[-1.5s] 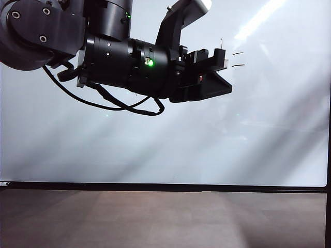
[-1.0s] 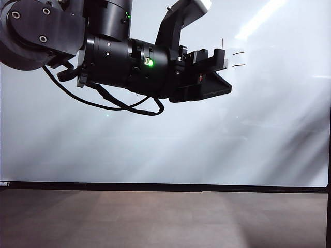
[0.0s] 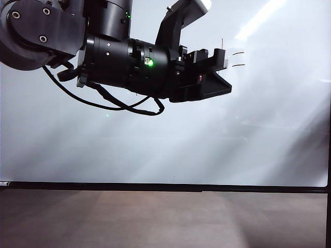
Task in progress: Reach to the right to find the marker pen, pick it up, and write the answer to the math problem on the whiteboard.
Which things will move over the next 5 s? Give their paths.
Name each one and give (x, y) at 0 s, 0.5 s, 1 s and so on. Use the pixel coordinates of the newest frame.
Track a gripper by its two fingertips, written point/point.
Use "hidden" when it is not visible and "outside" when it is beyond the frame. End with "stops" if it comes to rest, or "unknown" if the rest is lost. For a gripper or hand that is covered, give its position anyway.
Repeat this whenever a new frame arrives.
marker pen: hidden hidden hidden hidden hidden hidden hidden hidden (311, 0) (298, 14) (283, 30)
robot's left gripper: (231, 89)/(232, 89) (231, 89)/(232, 89) (231, 93)/(232, 93) (221, 73)/(221, 73) (170, 6)/(171, 6) (130, 20)/(130, 20) (163, 3)/(164, 2) (167, 3)/(168, 2) (157, 9)/(158, 8) (149, 13)/(150, 13) (149, 13)/(150, 13)
robot's right gripper: outside outside outside outside outside outside outside outside outside outside/(321, 2) (294, 32)/(297, 33)

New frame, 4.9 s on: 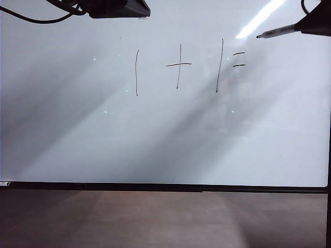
marker pen: (283, 30) (282, 29) (278, 30) (276, 34) (276, 38) (290, 38) (302, 39) (309, 44) (309, 62) (296, 73) (278, 69)
robot's right gripper: (295, 28)/(298, 30) (293, 33)/(296, 34) (289, 28)/(292, 29) (288, 37)/(291, 38) (287, 38)/(290, 39) (303, 39)/(306, 40) (319, 39)/(323, 39) (320, 46)/(324, 47) (314, 59)/(318, 60) (315, 74)/(319, 75) (282, 72)/(286, 73)

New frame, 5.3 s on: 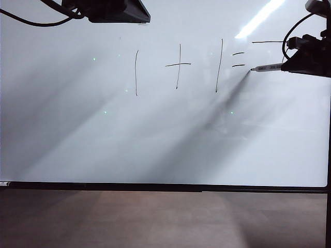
marker pen: (274, 67) (282, 65) (299, 65) (276, 65) (274, 70) (272, 81) (274, 88) (288, 94) (306, 96) (317, 91) (324, 74)
robot's right gripper: (282, 70)/(285, 71) (290, 68)/(294, 69) (314, 68)/(317, 69) (284, 68)/(288, 69) (284, 70)/(287, 70) (280, 88)/(284, 89) (280, 94)/(283, 95) (298, 98)/(302, 99) (319, 99)/(323, 99) (327, 93)/(330, 94) outside

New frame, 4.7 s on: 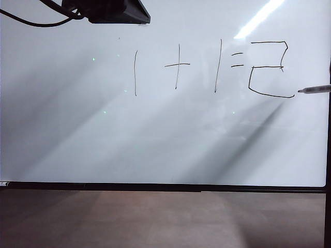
marker pen: (321, 89) (325, 65) (329, 40) (329, 16) (330, 10) (330, 10) (330, 11) (329, 13) (329, 13) (329, 14) hidden
robot's left gripper: (149, 20)/(150, 20) (149, 20)/(150, 20) (149, 20)/(150, 20) (149, 20)/(150, 20) (21, 30)/(22, 30) outside outside outside outside stops

